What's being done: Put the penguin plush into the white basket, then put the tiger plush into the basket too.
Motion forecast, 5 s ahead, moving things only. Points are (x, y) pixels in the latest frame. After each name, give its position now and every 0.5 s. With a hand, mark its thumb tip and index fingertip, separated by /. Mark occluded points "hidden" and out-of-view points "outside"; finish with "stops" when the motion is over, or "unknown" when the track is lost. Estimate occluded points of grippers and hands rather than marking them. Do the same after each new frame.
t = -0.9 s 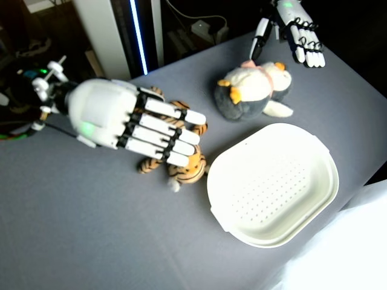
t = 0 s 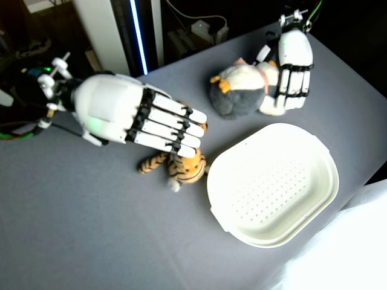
grey and white penguin plush: (248, 88) (270, 80) (300, 101) (313, 126) (316, 133) (321, 137) stops
orange striped tiger plush: (173, 141) (173, 141) (173, 141) (173, 141) (173, 141) (173, 141) (173, 141) (168, 144) (189, 157) (228, 176) (259, 192)
left robot hand: (169, 100)/(204, 118) (168, 101)/(203, 121) (166, 103)/(202, 123) (166, 104)/(201, 122) (164, 95)/(201, 107) (160, 80)/(202, 83) (160, 92)/(194, 95) (162, 108)/(186, 114) (188, 117)/(213, 122) (229, 123)/(264, 126) (261, 128)/(304, 129)
right robot hand: (255, 65)/(279, 109) (277, 54)/(305, 85) (304, 69)/(341, 100) (316, 88)/(357, 130) (303, 86)/(354, 118) (281, 76)/(349, 81) (263, 54)/(343, 38) (261, 46)/(343, 28) stops

